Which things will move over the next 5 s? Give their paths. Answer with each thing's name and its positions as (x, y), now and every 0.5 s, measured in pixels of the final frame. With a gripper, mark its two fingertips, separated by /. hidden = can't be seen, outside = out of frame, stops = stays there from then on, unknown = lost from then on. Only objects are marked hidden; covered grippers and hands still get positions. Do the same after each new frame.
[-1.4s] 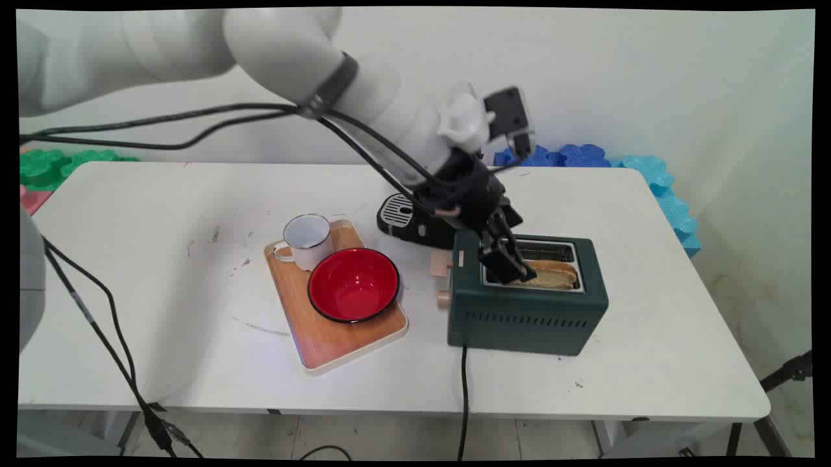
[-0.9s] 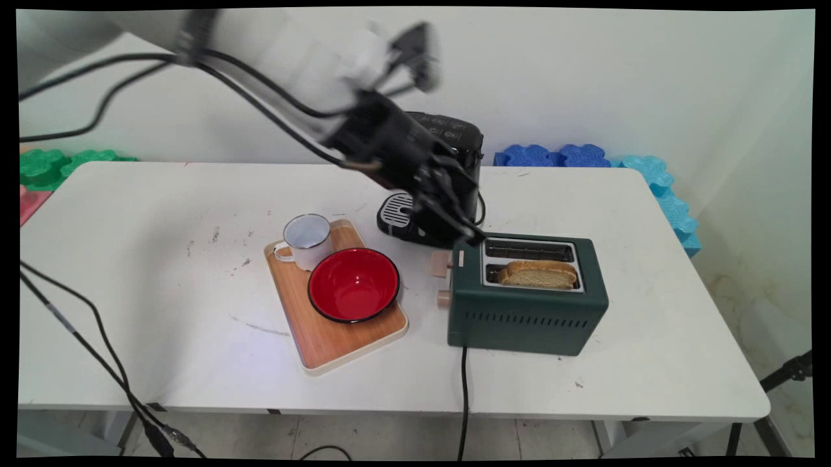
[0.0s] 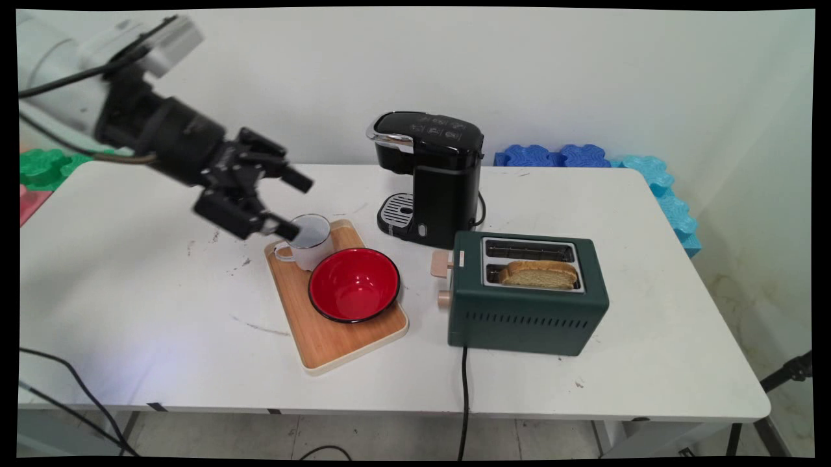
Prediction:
beige toaster lever: (440, 263) (440, 263) (440, 263) (440, 263) (440, 263) (440, 263) (440, 263) (440, 265) (440, 272) (439, 280) (439, 282)
black robot gripper: (295, 233)/(309, 185) (242, 255)/(261, 207) (229, 266)/(248, 219) (292, 254)/(303, 207) (355, 241)/(357, 195) (393, 250)/(396, 228) (422, 257)/(426, 250) (436, 262)/(440, 256) (443, 271)/(447, 264) (440, 278)/(444, 271) (439, 279)/(443, 273)

